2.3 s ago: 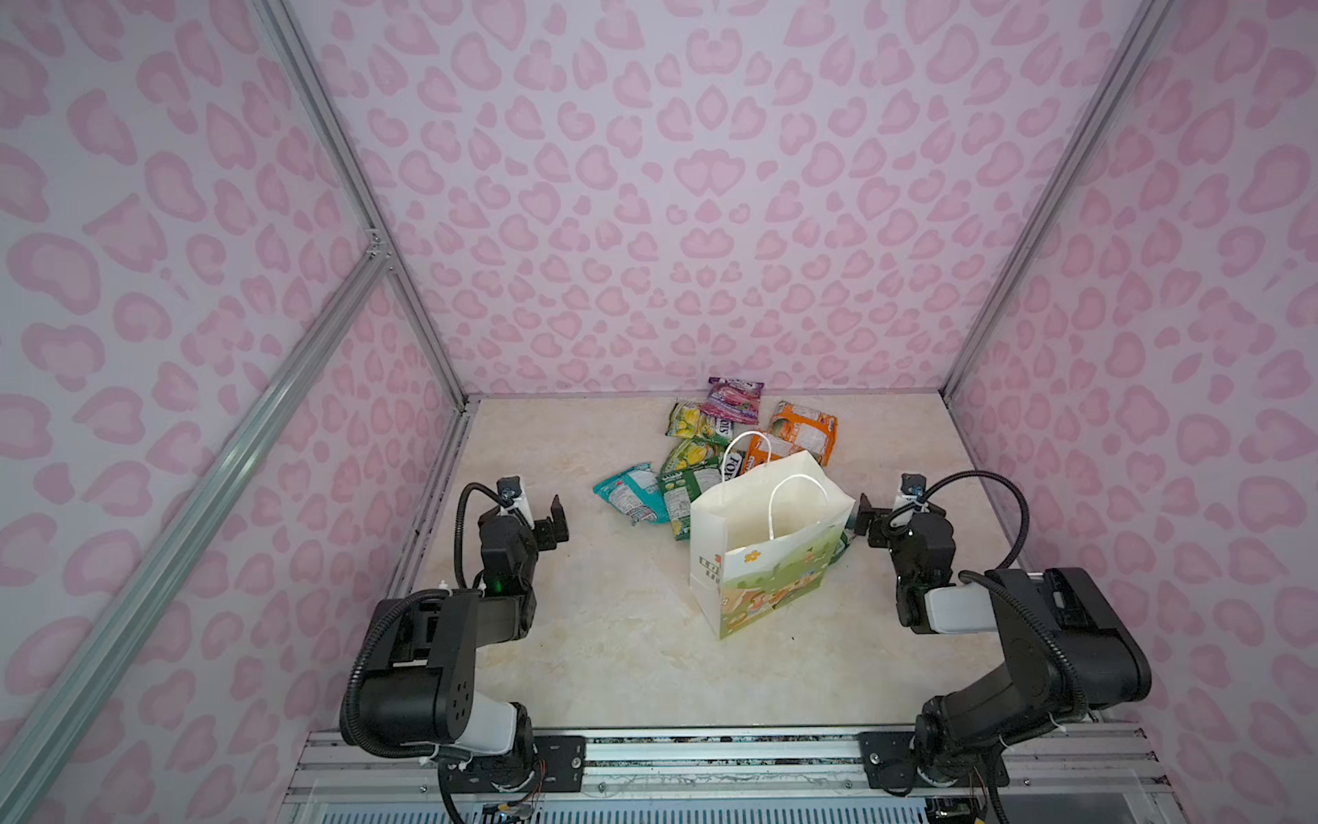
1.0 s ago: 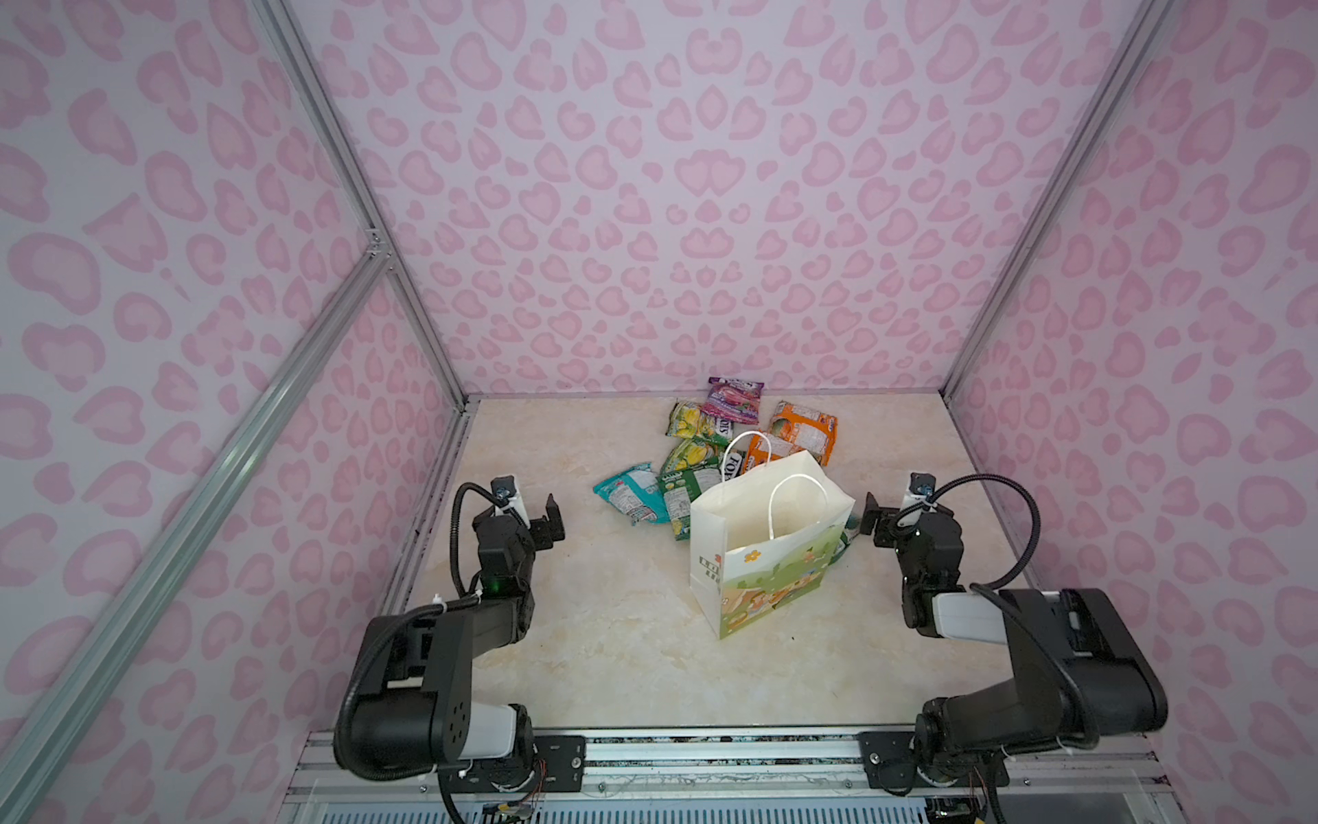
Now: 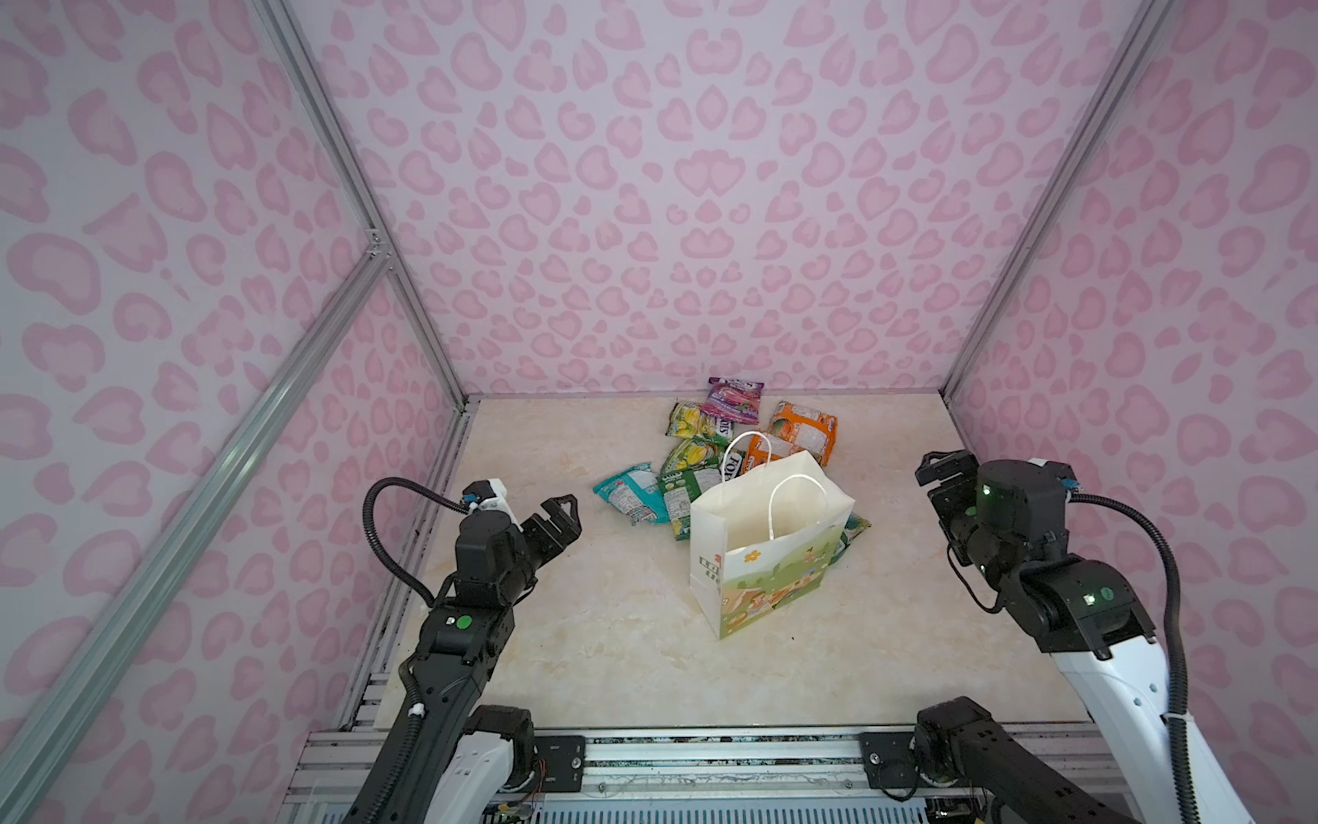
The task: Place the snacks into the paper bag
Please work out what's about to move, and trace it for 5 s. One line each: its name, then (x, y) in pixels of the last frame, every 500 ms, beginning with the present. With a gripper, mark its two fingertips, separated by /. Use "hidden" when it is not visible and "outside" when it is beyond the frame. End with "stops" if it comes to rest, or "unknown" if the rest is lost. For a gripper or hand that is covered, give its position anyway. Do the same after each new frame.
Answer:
white paper bag: (766, 542) (766, 542) (758, 544) (758, 544) (796, 560) (822, 564) stops
teal snack packet: (632, 494) (632, 494) (632, 494) (632, 494) (632, 494) (632, 494) (636, 494) (643, 492) (645, 490) (638, 480) (678, 458)
robot's left gripper: (535, 526)/(573, 498) (547, 530)/(588, 503) (542, 537)/(585, 510) (537, 543)/(581, 516) (546, 536)/(590, 512) (589, 545)/(629, 517) (609, 516)/(639, 487) (620, 495)/(640, 474) (627, 487)/(632, 481) (616, 467)/(623, 462) (615, 442)/(624, 438)
robot's right gripper: (927, 456)/(955, 510) (857, 457)/(885, 504) (824, 509)/(846, 540) (827, 522)/(838, 539) (881, 521)/(883, 523) (909, 511)/(910, 512) (899, 503)/(900, 504) stops

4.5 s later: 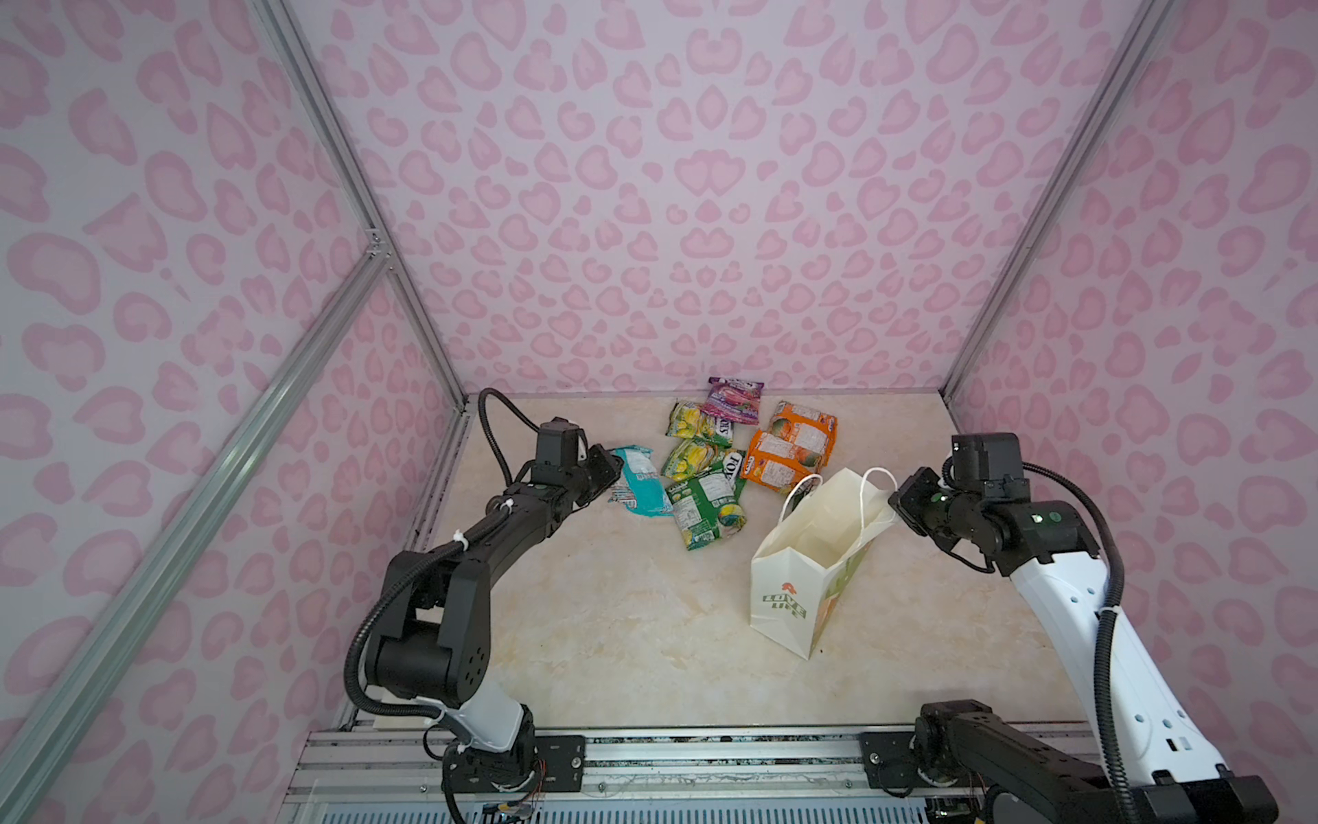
teal snack packet: (638, 480) (678, 458) (717, 437) (820, 432) (839, 487) (828, 529) (822, 546) stops
robot's left gripper: (616, 467)/(623, 462) (615, 442)/(624, 438) (697, 403)/(709, 404) (809, 379)/(823, 384) (838, 448)/(851, 454) (826, 491)/(838, 498) (826, 502)/(842, 512) (834, 484)/(881, 508) (794, 450)/(858, 489) (751, 480)/(792, 504) (787, 508)/(789, 509)
robot's right gripper: (894, 501)/(895, 502) (896, 501)/(897, 502) (898, 502)/(899, 503) (897, 500)/(898, 501) (898, 504)/(899, 505) (900, 503)/(901, 504) (899, 506)/(900, 507) (898, 504)/(904, 509) (892, 492)/(912, 510) (914, 488)/(945, 514) (867, 509)/(904, 530)

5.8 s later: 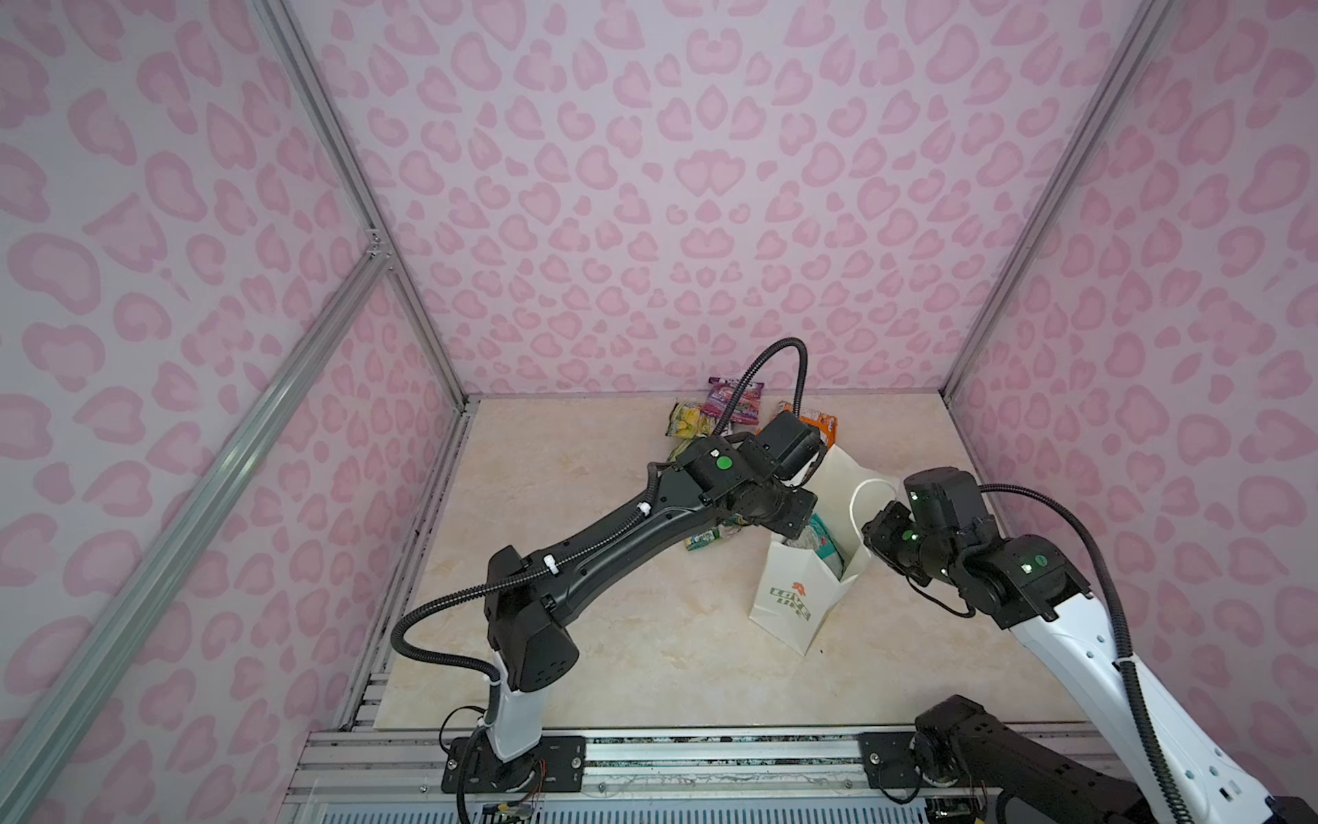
robot's left gripper: (792, 512)/(794, 513) (790, 514)/(793, 515) (788, 514)/(791, 515) (791, 512)/(794, 513) (768, 503)/(826, 524) (734, 480)/(787, 501) (630, 502)/(670, 483) (657, 508)/(693, 490) (685, 502)/(713, 487) (703, 507)/(711, 503) (707, 507)/(709, 506)
robot's right gripper: (864, 527)/(873, 534) (870, 514)/(886, 529) (870, 525)/(878, 533) (881, 536)/(882, 537) (899, 543)/(900, 544) (905, 544)/(906, 545) (904, 538)/(905, 539) stops

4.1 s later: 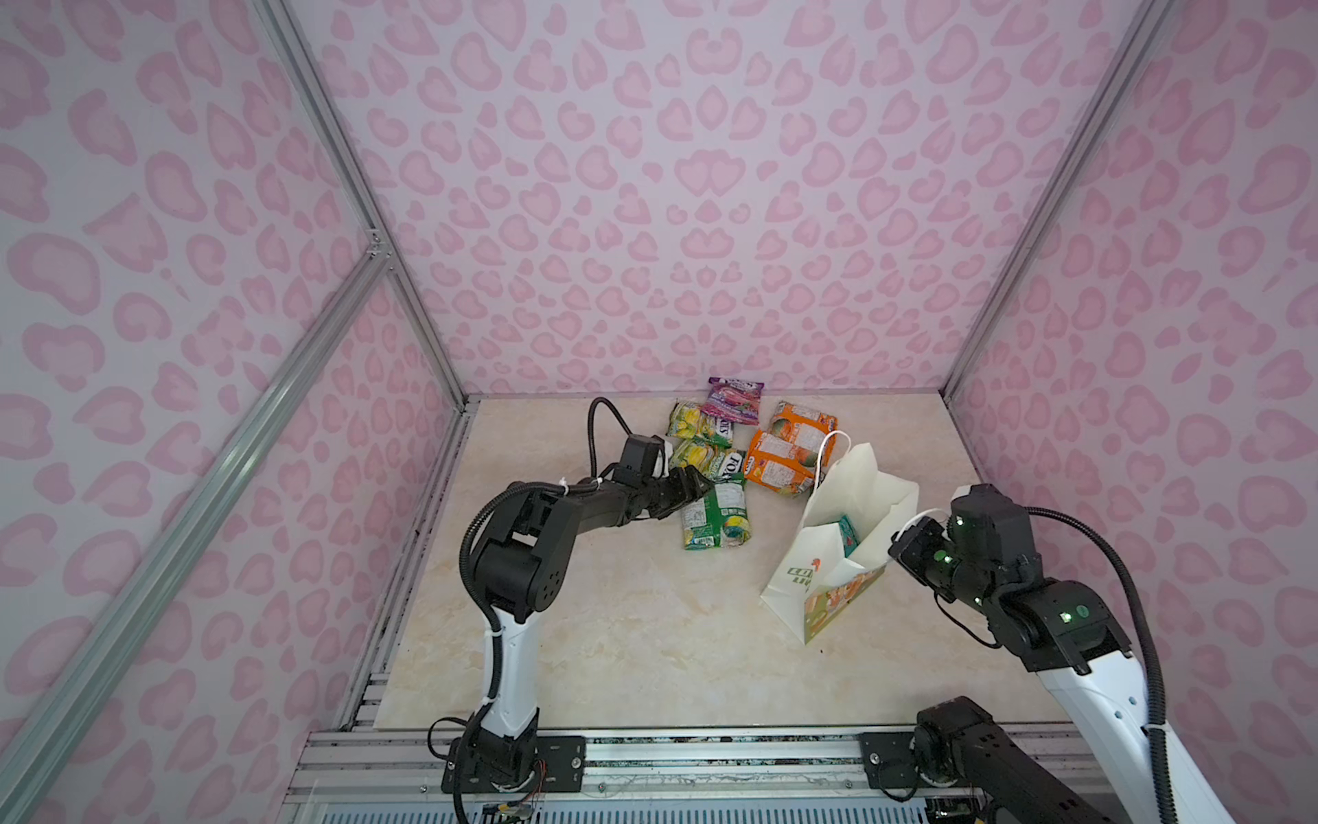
green snack packet: (715, 515) (725, 522) (710, 508) (688, 490) (703, 449) (739, 410) (846, 422) (850, 461) (854, 500) (857, 527) (857, 535)
robot's left gripper: (687, 502)/(713, 488) (704, 509)/(710, 506) (709, 498)/(710, 497) (695, 461)/(696, 460) (671, 419)/(673, 418) (743, 366)/(745, 366) (858, 388)/(860, 388) (904, 412)/(906, 412) (883, 467)/(886, 467) (873, 489)/(875, 490) (863, 485)/(898, 497)

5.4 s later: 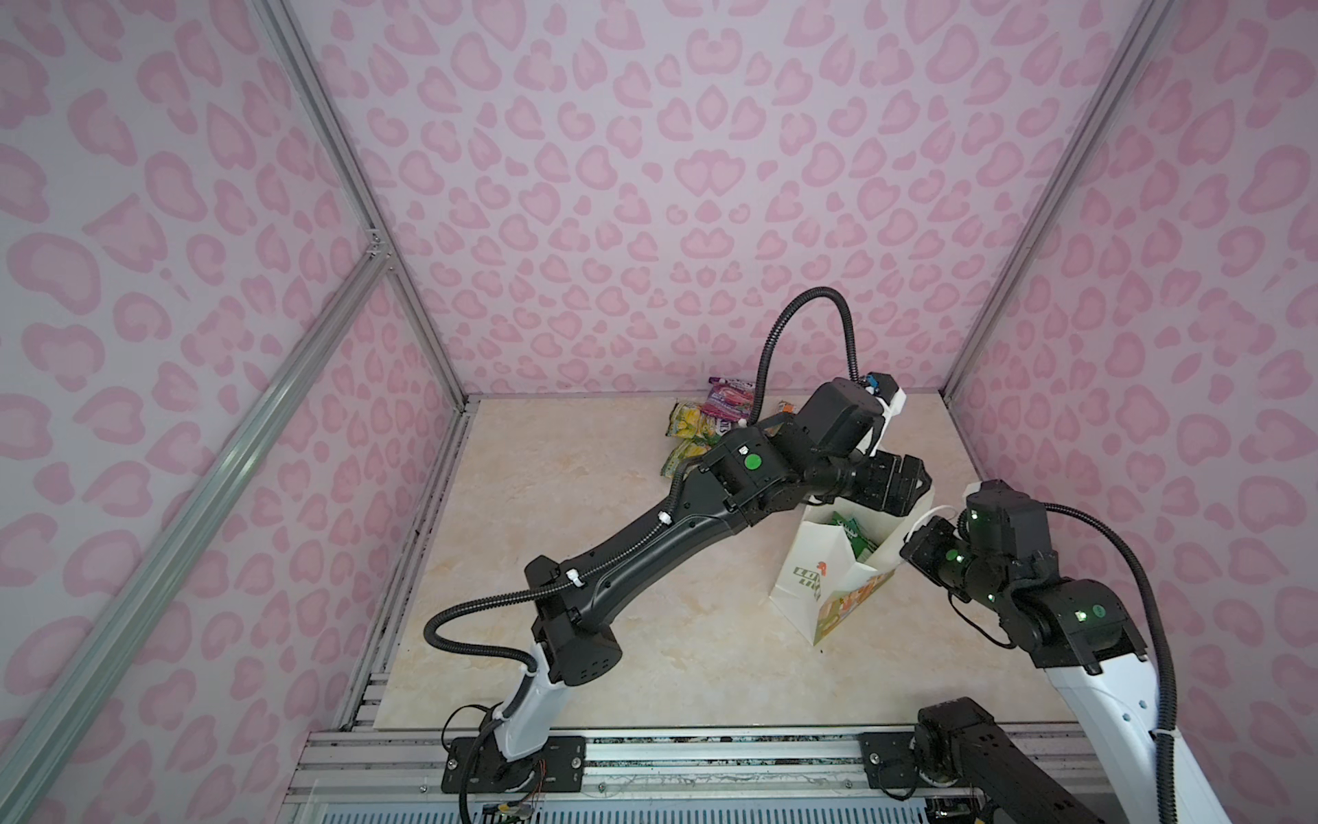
yellow-green Fox's candy packet: (700, 424) hidden (700, 424) (700, 424) (700, 424) (701, 425) (702, 426) (702, 426) (697, 422) (688, 414) (667, 404)
robot's left gripper: (875, 467)/(930, 485) (833, 450)/(893, 482) (642, 434)/(692, 429) (633, 473)/(676, 456) (647, 455)/(682, 439) (666, 443)/(696, 425) (681, 435)/(701, 418) (687, 433)/(696, 423) (686, 427)/(690, 423) (675, 409)/(679, 405) (653, 402)/(658, 399)

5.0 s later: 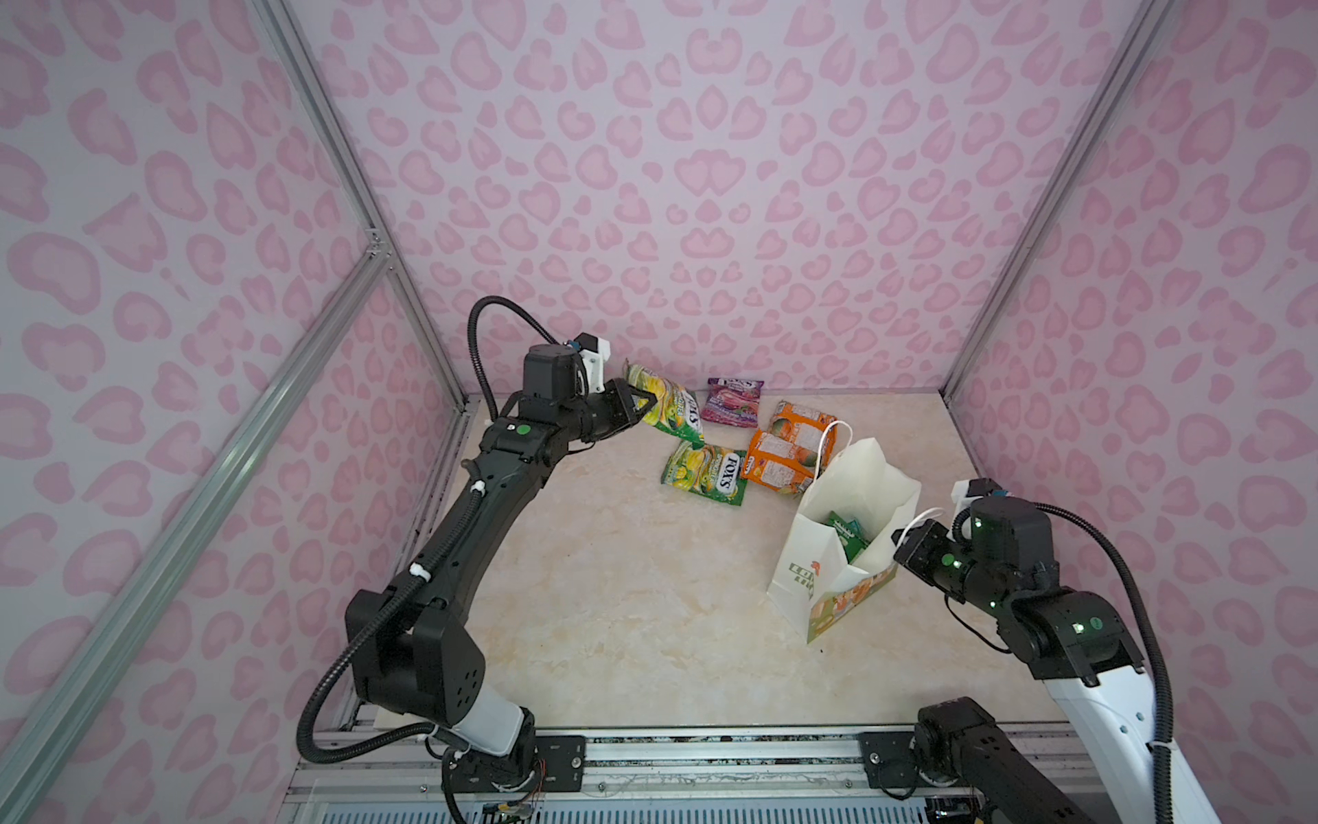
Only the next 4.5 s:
yellow-green Fox's candy packet: (665, 404) (682, 391) (791, 364) (871, 422) (867, 507) (867, 529) hidden hidden (865, 558) (867, 556)
robot's left gripper: (651, 402)/(656, 399) (667, 388)/(675, 387) (777, 346)/(786, 347) (857, 417)/(866, 422) (869, 479)/(877, 486) (855, 513)/(863, 521) (872, 536)/(884, 547) (880, 522)/(908, 547) (859, 485)/(906, 525) (708, 450)/(769, 465)
robot's right gripper: (893, 534)/(894, 535) (893, 537)/(894, 537) (888, 532)/(889, 532) (896, 538)/(897, 538) (900, 543)/(902, 543) (903, 543)/(904, 544) (904, 544)/(905, 545) (902, 544)/(903, 545) (912, 547)/(913, 548) (918, 554)/(919, 555)

